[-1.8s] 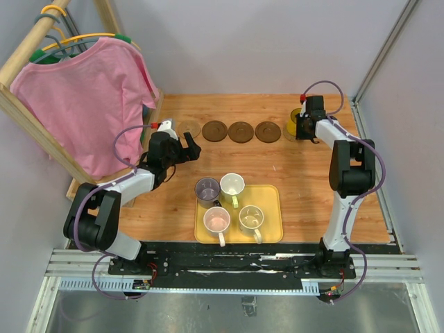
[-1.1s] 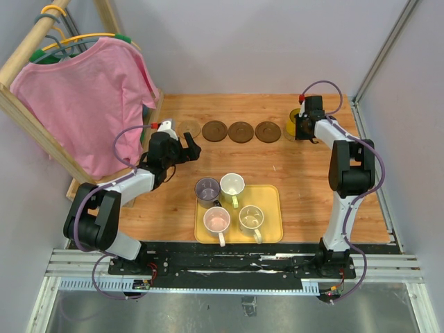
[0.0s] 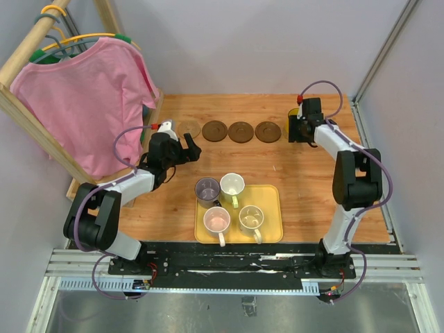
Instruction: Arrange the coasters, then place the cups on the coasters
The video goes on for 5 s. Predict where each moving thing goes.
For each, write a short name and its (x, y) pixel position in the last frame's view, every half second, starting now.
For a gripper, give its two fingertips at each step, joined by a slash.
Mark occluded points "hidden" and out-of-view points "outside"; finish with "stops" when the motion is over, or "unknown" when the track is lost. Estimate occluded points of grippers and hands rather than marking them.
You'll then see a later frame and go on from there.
cream mug: (251, 221) (251, 221) (251, 221) (251, 221) (251, 221) (251, 221) (252, 218) (253, 215) (253, 213) (254, 211) (265, 203)
robot's left gripper: (180, 152)/(200, 149) (180, 153)/(200, 150) (183, 156)/(202, 154) (183, 162)/(202, 160) (182, 167)/(201, 165) (182, 171)/(201, 169) (182, 172)/(201, 170) stops
robot's right gripper: (290, 140)/(302, 139) (285, 148)/(301, 147) (264, 185)/(281, 180) (243, 200)/(258, 190) (242, 210)/(261, 197) (246, 237)/(264, 223) (252, 236)/(264, 228) (257, 234)/(264, 230) (259, 231)/(265, 228) (260, 227)/(262, 226) (271, 221)/(274, 220)

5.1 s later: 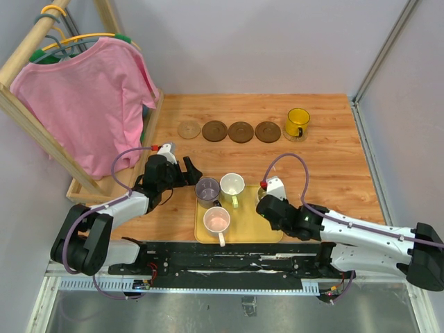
cream mug: (268, 200) (272, 162) (270, 130) (271, 118) (268, 123) (268, 124) stops
robot's right gripper: (272, 216)/(275, 214) (276, 179)/(279, 178) (270, 141)/(273, 140) (273, 131)/(275, 131) (269, 138)/(272, 137) (269, 138)/(272, 137) (269, 138)/(272, 138) (271, 139)/(273, 138) (272, 139)/(275, 139) (267, 136)/(277, 135) (265, 127)/(280, 125)

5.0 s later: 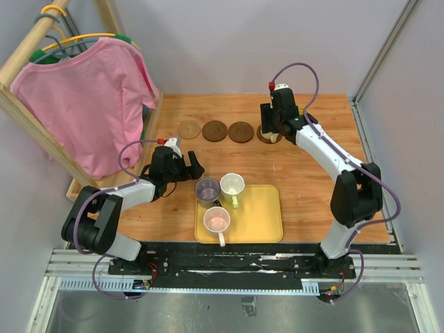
pale green and white mug: (232, 188) (232, 188) (232, 188) (232, 188) (232, 188) (232, 186) (231, 179) (231, 144) hidden hidden hidden
robot's right gripper: (265, 127)/(280, 125) (251, 167)/(272, 160) (233, 196)/(252, 185) (229, 208)/(245, 199) (231, 209)/(242, 203) (234, 203)/(237, 202) (236, 199)/(239, 197) (233, 157)/(237, 156) (234, 134)/(237, 134) (243, 131)/(246, 131) (240, 135)/(243, 135)

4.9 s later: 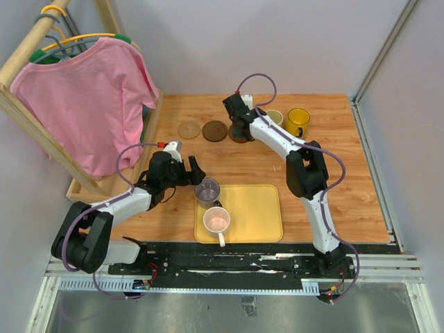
robot's left gripper: (186, 174)/(205, 174) (186, 175)/(205, 175) (186, 175)/(205, 175) (186, 173)/(205, 173) (187, 178)/(205, 180) (195, 196)/(214, 198) (201, 198)/(213, 200) (199, 190)/(214, 193) (197, 194)/(214, 196) (199, 197)/(217, 198) (189, 199)/(207, 198)
robot's right gripper: (241, 136)/(243, 136) (240, 136)/(243, 136) (232, 134)/(245, 135) (232, 134)/(252, 134) (245, 139)/(269, 140) (254, 151)/(277, 151) (252, 154)/(276, 153) (247, 164)/(268, 162) (244, 181)/(260, 177) (248, 186)/(259, 182) (218, 174)/(228, 165)

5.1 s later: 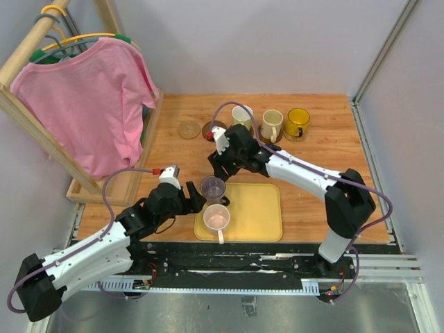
purple mug: (213, 191) (213, 191) (211, 192) (230, 192) (244, 191) (245, 190) (245, 190) (246, 190) (245, 189) (242, 182) (226, 157)
robot's left gripper: (187, 199)/(205, 198) (185, 199)/(204, 197) (185, 199)/(204, 198) (193, 198)/(212, 200) (214, 188)/(231, 196) (223, 193)/(239, 204) (229, 196)/(244, 206) (231, 199)/(242, 206) (237, 200)/(240, 202) (232, 196)/(235, 198) (219, 167)/(223, 168)
robot's right gripper: (215, 176)/(223, 166) (211, 186)/(217, 176) (215, 184)/(216, 183) (239, 184)/(240, 183) (249, 185)/(262, 184) (265, 168)/(286, 170) (280, 167)/(303, 170) (279, 168)/(303, 171) (276, 169)/(300, 171) (275, 169)/(299, 171) (279, 167)/(303, 170)

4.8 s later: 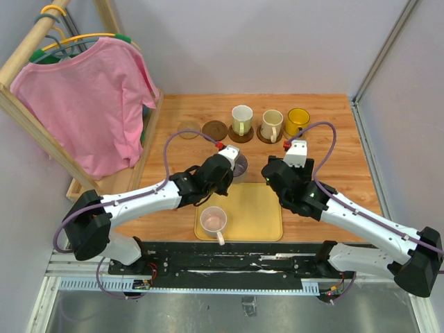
purple mug: (235, 168) (208, 136) (206, 122) (211, 120) stops
robot's left gripper: (226, 180)/(229, 182) (200, 148)/(204, 148) (204, 132)/(207, 132) (209, 131)/(212, 131) (210, 132)/(213, 132) (211, 134)/(214, 134) (209, 136)/(212, 136) (208, 136)/(216, 137) (200, 131)/(220, 132) (195, 165)/(217, 168) (197, 193)/(219, 197)
robot's right gripper: (276, 169)/(299, 171) (292, 158)/(315, 163) (289, 155)/(312, 158) (286, 155)/(308, 157) (282, 156)/(304, 157) (279, 156)/(301, 158) (276, 157)/(298, 159) (275, 158)/(296, 160) (275, 158)/(296, 160) (281, 155)/(304, 158) (280, 163)/(303, 166)

